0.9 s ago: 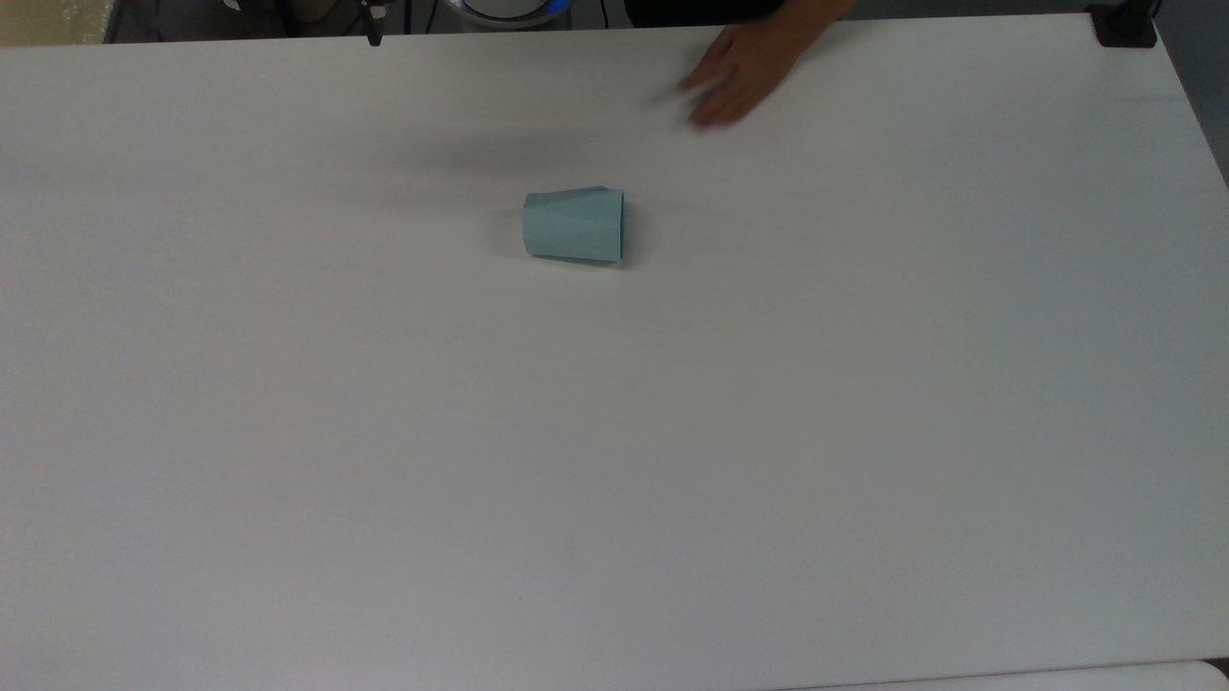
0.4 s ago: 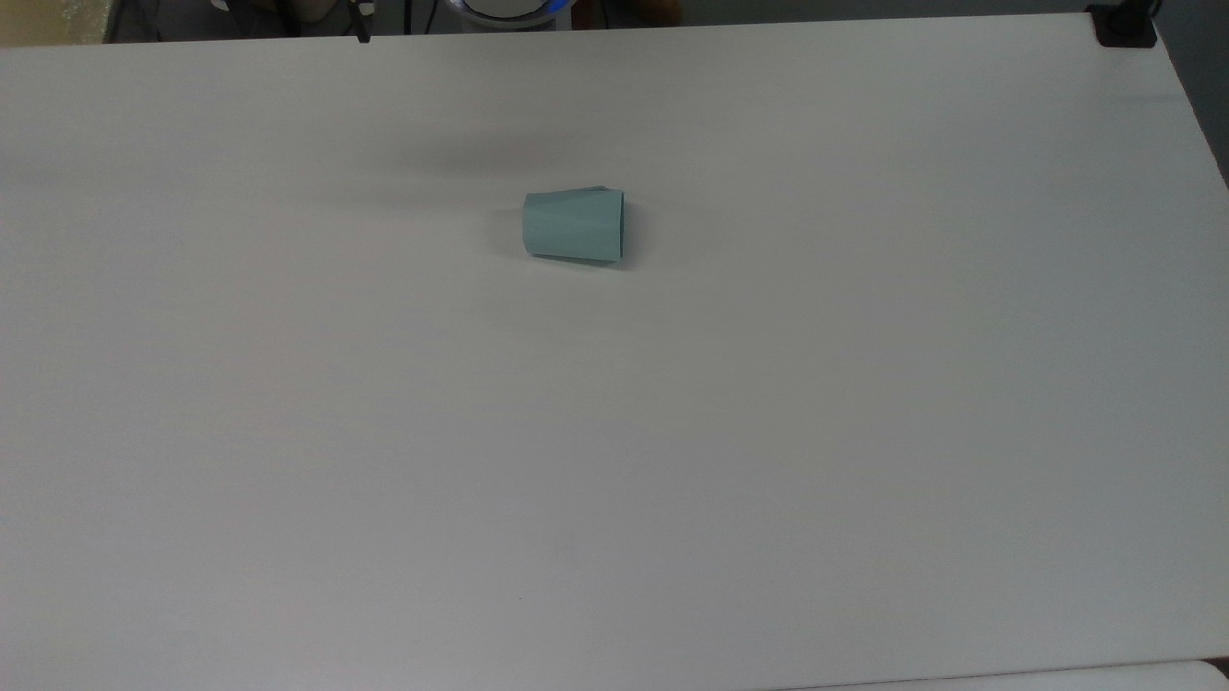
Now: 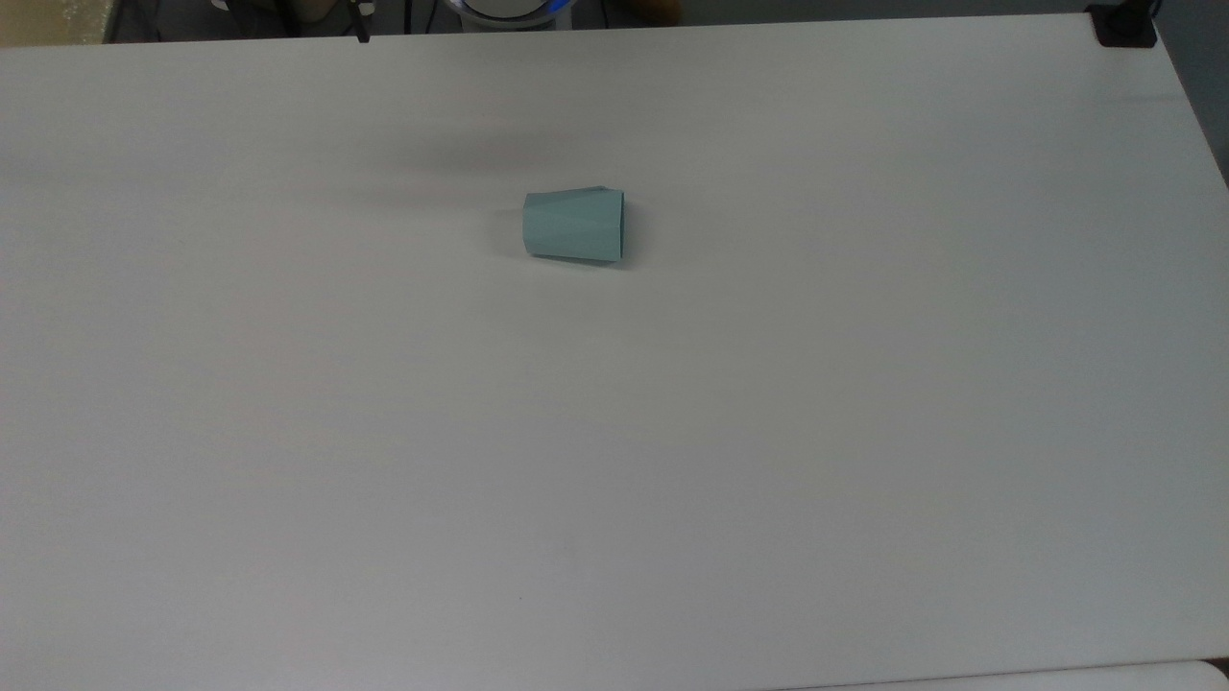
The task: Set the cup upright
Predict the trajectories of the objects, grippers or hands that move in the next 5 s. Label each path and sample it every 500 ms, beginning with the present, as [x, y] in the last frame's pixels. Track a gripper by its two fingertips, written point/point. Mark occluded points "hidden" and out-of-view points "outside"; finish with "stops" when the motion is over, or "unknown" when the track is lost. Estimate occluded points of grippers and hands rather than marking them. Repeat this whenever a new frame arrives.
teal faceted mug: [574, 225] [574, 225] [574, 225] [574, 225] [574, 225] [574, 225] [574, 225] [574, 225] [571, 226] [572, 217] [567, 193]
black robot gripper: [244, 36]/[363, 40] [340, 49]/[458, 56] [512, 73]/[617, 102] [620, 95]/[696, 143] [650, 131]/[701, 183] [631, 164]/[672, 215] [594, 182]/[630, 228] [581, 201]/[601, 223] [574, 209]/[583, 219] [566, 199]/[573, 207] [540, 174]/[549, 181]

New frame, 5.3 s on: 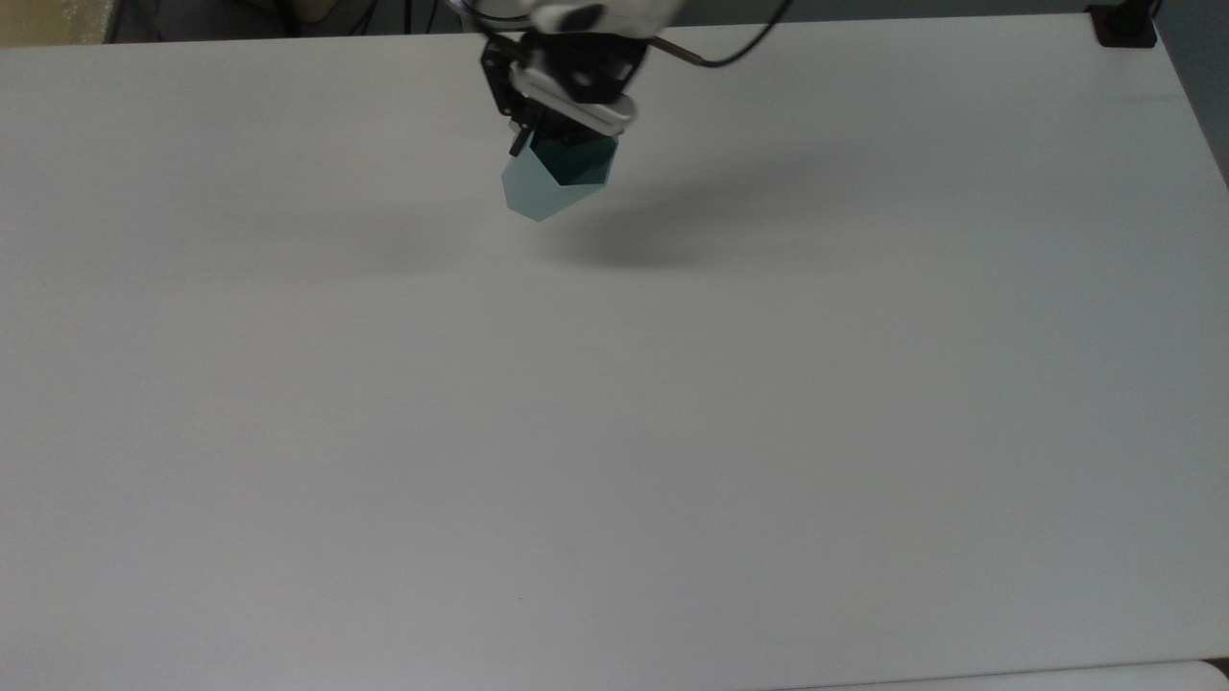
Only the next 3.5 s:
teal faceted mug: [557, 173] [481, 202] [450, 221] [458, 234] stops
black robot gripper: [513, 154]/[524, 159] [437, 200]/[445, 198] [407, 222]/[414, 220] [418, 233]/[426, 231] [411, 230]/[433, 235] [369, 188]/[437, 210] [325, 107]/[427, 125] [305, 54]/[421, 59]

